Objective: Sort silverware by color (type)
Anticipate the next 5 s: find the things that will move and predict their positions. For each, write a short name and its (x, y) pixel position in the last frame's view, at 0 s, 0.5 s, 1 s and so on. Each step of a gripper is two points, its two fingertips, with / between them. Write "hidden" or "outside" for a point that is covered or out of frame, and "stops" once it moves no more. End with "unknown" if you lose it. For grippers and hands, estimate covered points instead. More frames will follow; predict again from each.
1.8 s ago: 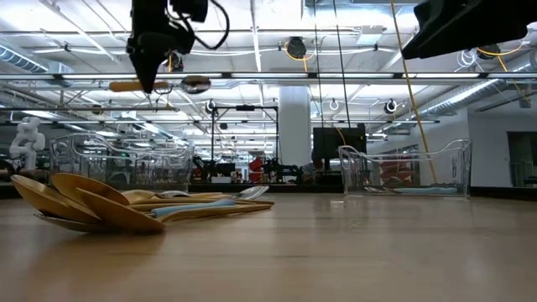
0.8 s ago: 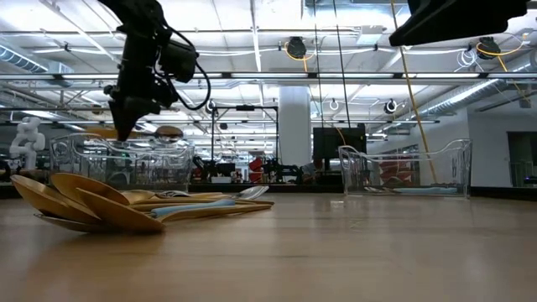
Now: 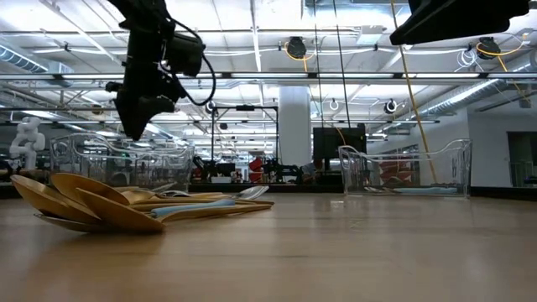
yellow-handled spoon: (215, 195) (215, 195) (215, 195) (215, 195) (215, 195) (215, 191) (217, 172) (219, 152) (204, 110) (184, 87) (166, 93)
yellow-handled spoon: (225, 196) (225, 196) (225, 196) (225, 196) (225, 196) (227, 196) (236, 197) (246, 197) stops
robot's left gripper: (128, 135)/(134, 139) (183, 109)/(190, 110) (204, 126)/(212, 130) (211, 157)/(220, 167) (203, 189)/(212, 200) (204, 204)/(209, 208) (215, 195)/(217, 196) (222, 158)/(224, 158) (208, 106)/(210, 105) (182, 85)/(183, 85) (168, 93)/(169, 93)
robot's right gripper: (397, 59)/(386, 59) (397, 59)/(386, 58) (398, 60)/(386, 60) (403, 72)/(391, 71) (405, 75)/(393, 74) (405, 74)/(393, 73) (405, 74)/(393, 73) (405, 75)/(393, 73) (405, 76)/(393, 74) (406, 77)/(393, 75) (407, 80)/(395, 78)

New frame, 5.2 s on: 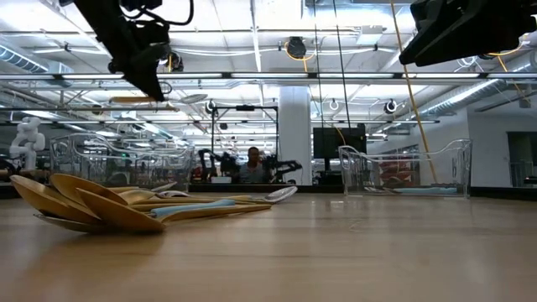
yellow-handled spoon: (159, 99) (142, 122) (129, 146) (125, 158) (128, 169) (130, 181) (131, 187) stops
robot's left gripper: (160, 99)/(161, 99) (141, 117)/(143, 118) (123, 148)/(125, 148) (128, 156)/(129, 157) (126, 166)/(128, 167) (129, 174)/(131, 176) (133, 157)/(141, 162) (166, 123)/(176, 123) (185, 134)/(197, 134) (203, 119)/(215, 115) (201, 113)/(213, 108)
robot's right gripper: (407, 80)/(395, 78) (407, 80)/(395, 78) (407, 80)/(395, 78) (406, 77)/(393, 76) (405, 76)/(393, 74) (405, 76)/(393, 74) (404, 77)/(392, 74) (398, 79)/(387, 76) (369, 70)/(363, 74) (291, 116)/(291, 117) (262, 176)/(259, 173)

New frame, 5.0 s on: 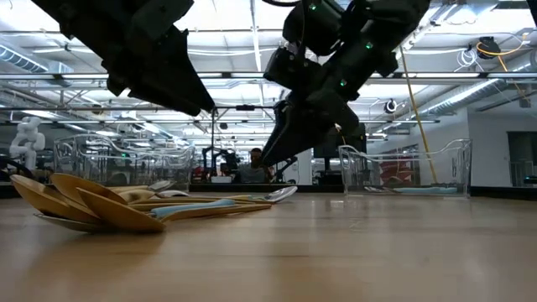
yellow-handled spoon: (248, 197) (248, 197) (248, 197) (248, 197) (254, 195) (264, 185) (278, 165) (297, 148) (315, 131) (328, 101) (340, 71)
robot's left gripper: (201, 113)/(213, 108) (201, 113)/(214, 109) (202, 113)/(215, 109) (203, 112)/(215, 108) (202, 113)/(215, 108) (203, 116)/(215, 112) (212, 143)/(226, 144) (227, 125)/(238, 128) (248, 81)/(254, 85) (294, 62)/(306, 80) (289, 61)/(302, 78)
robot's right gripper: (262, 176)/(259, 173) (258, 186)/(251, 181) (248, 208)/(242, 202) (259, 219)/(254, 215) (259, 219)/(259, 218) (281, 195)/(281, 195) (304, 188)/(303, 188) (325, 184)/(325, 184) (344, 149)/(344, 149) (354, 114)/(354, 114) (366, 105)/(366, 105)

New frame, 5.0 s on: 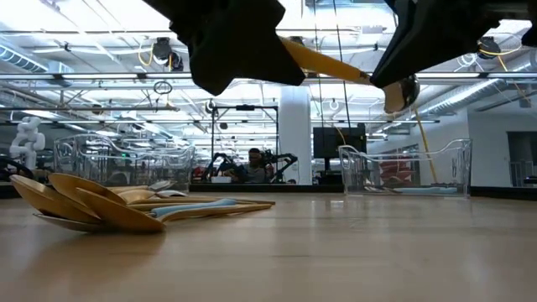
yellow-handled spoon: (340, 71) (341, 72) (320, 68) (266, 55) (222, 44) (196, 46) (170, 48) (151, 60) (143, 88) (135, 115) (135, 133)
robot's left gripper: (289, 61)/(302, 78) (298, 72)/(301, 77) (291, 76)/(292, 78) (221, 45)/(221, 47) (183, 41)/(183, 42) (161, 55)/(160, 57) (139, 34)/(139, 34) (122, 42)/(122, 42) (109, 68)/(108, 69) (115, 99)/(114, 100) (118, 114)/(117, 115)
robot's right gripper: (366, 105)/(366, 105) (366, 105)/(366, 105) (380, 100)/(376, 97) (458, 72)/(441, 72) (471, 63)/(449, 61) (470, 64)/(448, 61) (472, 65)/(450, 62) (471, 63)/(449, 61) (471, 64)/(449, 60) (455, 69)/(435, 64) (455, 69)/(435, 64)

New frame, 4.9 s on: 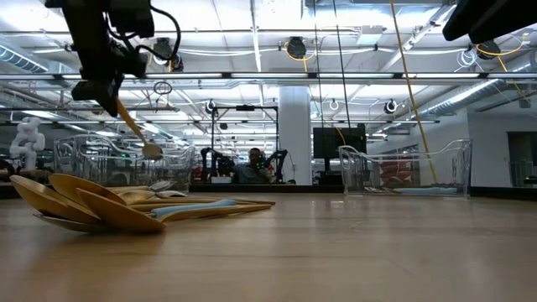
yellow-handled spoon: (134, 128) (138, 150) (139, 153) (137, 155) (135, 156) (129, 175) (126, 188) stops
robot's left gripper: (115, 112)/(114, 114) (121, 127)/(120, 130) (124, 130)/(123, 133) (128, 128)/(125, 134) (116, 128)/(110, 139) (110, 120)/(106, 128) (119, 107)/(122, 111) (144, 82)/(149, 76) (170, 96)/(177, 95) (195, 133)/(209, 138) (185, 107)/(195, 114)
robot's right gripper: (455, 69)/(435, 64) (455, 69)/(435, 64) (456, 69)/(436, 64) (456, 69)/(436, 64) (456, 69)/(436, 64) (456, 69)/(436, 64) (457, 68)/(437, 64) (463, 69)/(442, 67) (459, 51)/(437, 51) (440, 44)/(423, 46) (304, 123)/(299, 121)

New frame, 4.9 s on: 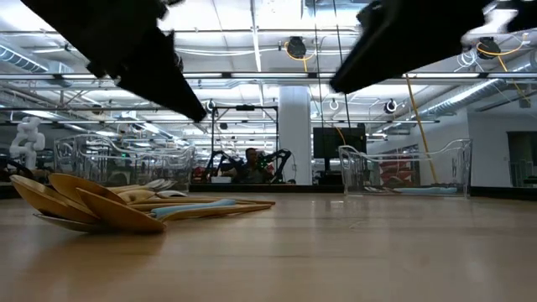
gold spoon: (166, 213) (166, 213) (166, 213) (166, 213) (172, 214) (180, 215) (187, 216) (189, 216) (207, 214) (243, 185) (285, 93)
robot's left gripper: (193, 114)/(204, 120) (136, 102)/(144, 110) (133, 99)/(140, 104) (133, 99)/(140, 104) (133, 98)/(140, 105) (135, 97)/(142, 103) stops
robot's right gripper: (335, 116)/(329, 113) (248, 180)/(245, 177) (249, 207)/(241, 201) (248, 218)/(239, 214) (264, 235)/(252, 230) (270, 242)/(254, 235) (245, 222)/(232, 214) (243, 259)/(235, 252) (243, 252)/(241, 250) (265, 209)/(264, 208) (296, 125)/(295, 125)

